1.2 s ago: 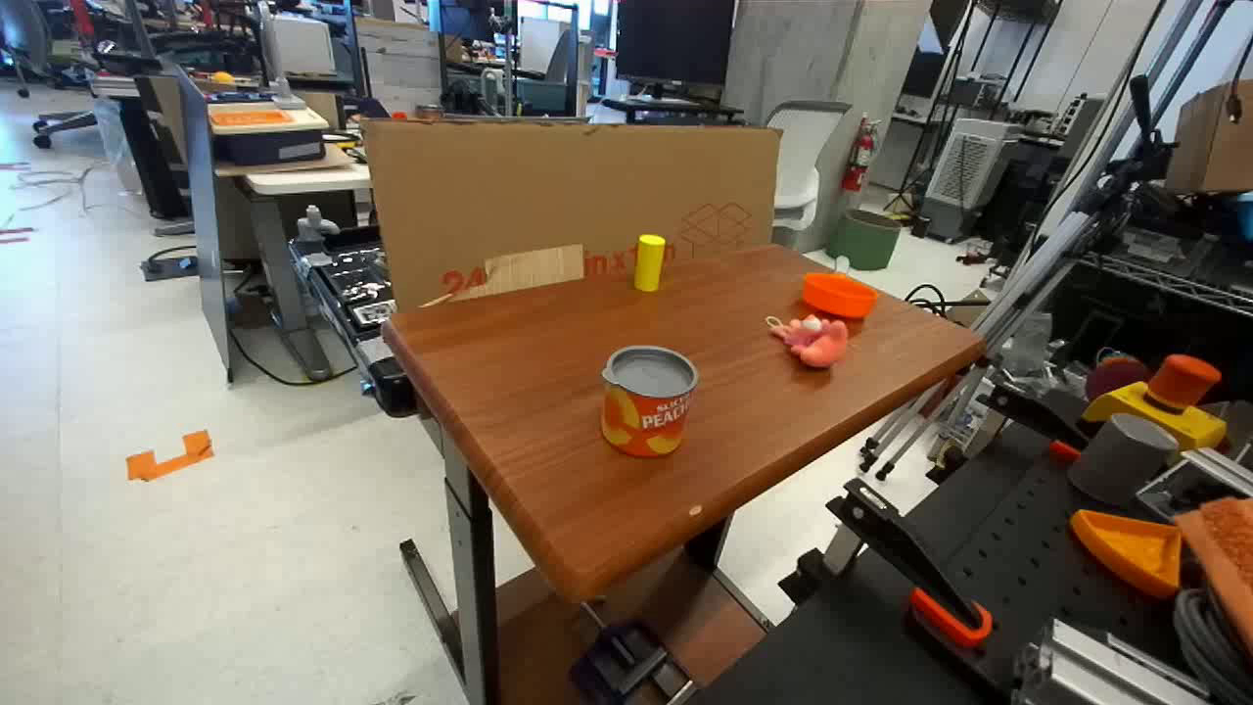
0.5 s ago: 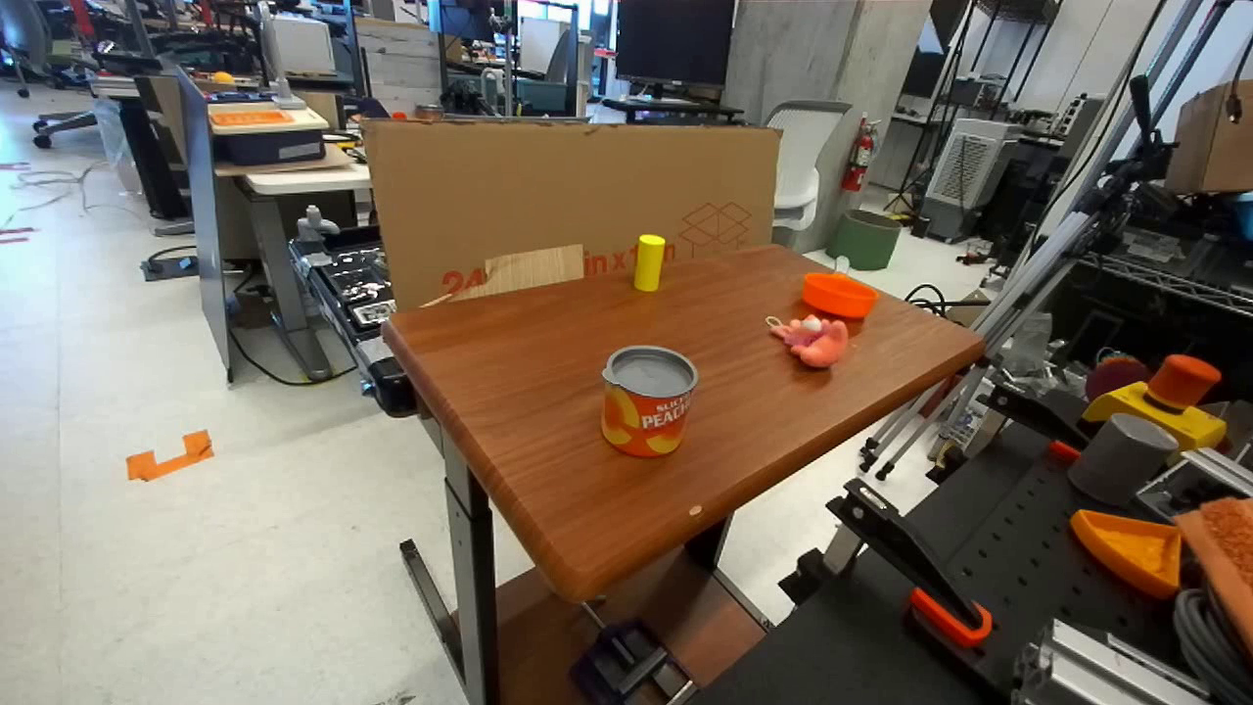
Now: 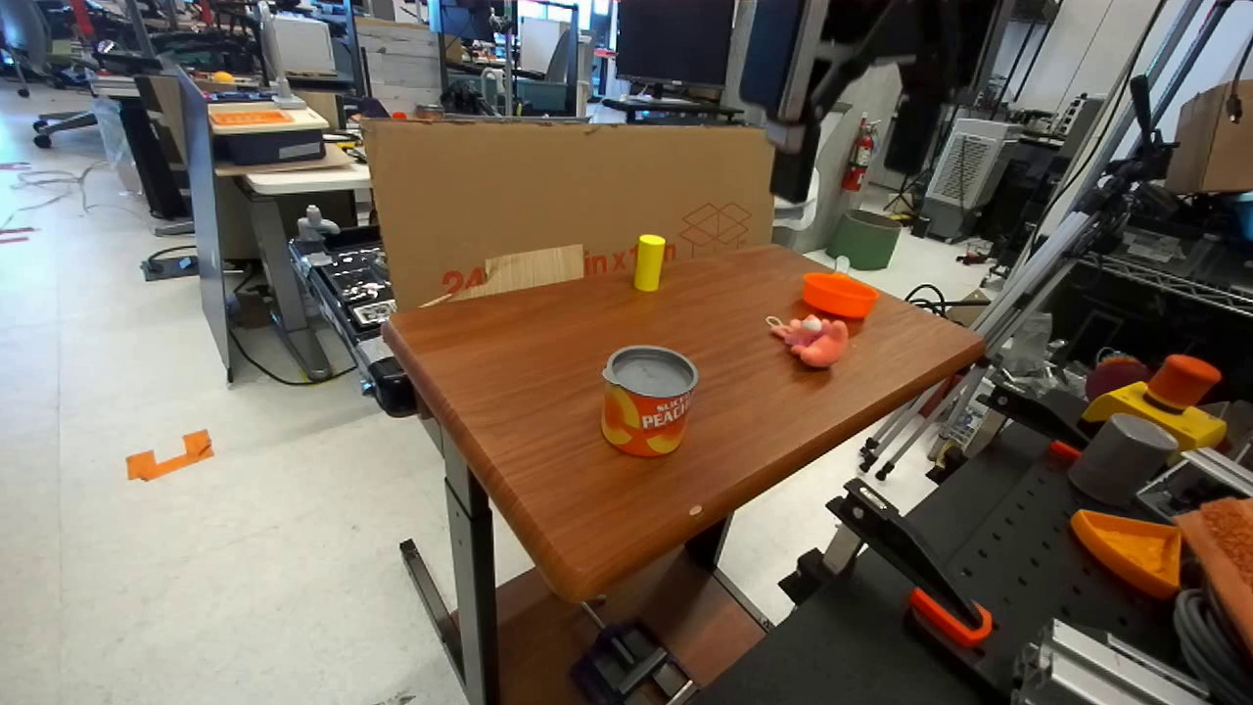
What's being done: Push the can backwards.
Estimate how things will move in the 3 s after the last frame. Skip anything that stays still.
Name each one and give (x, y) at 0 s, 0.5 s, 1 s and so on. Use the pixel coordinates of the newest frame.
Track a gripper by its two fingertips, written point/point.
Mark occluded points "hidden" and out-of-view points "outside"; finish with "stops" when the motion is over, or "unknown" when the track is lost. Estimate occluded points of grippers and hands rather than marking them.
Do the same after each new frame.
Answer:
orange peach can: (648, 401) (648, 401) (648, 401) (648, 401) (633, 383) (613, 355) (611, 349)
gripper: (898, 174)/(793, 202) (895, 363)/(798, 427) (870, 441)/(785, 530) (816, 413)/(747, 504) (746, 368)/(673, 449) (654, 259)/(570, 311) (632, 251)/(544, 295)

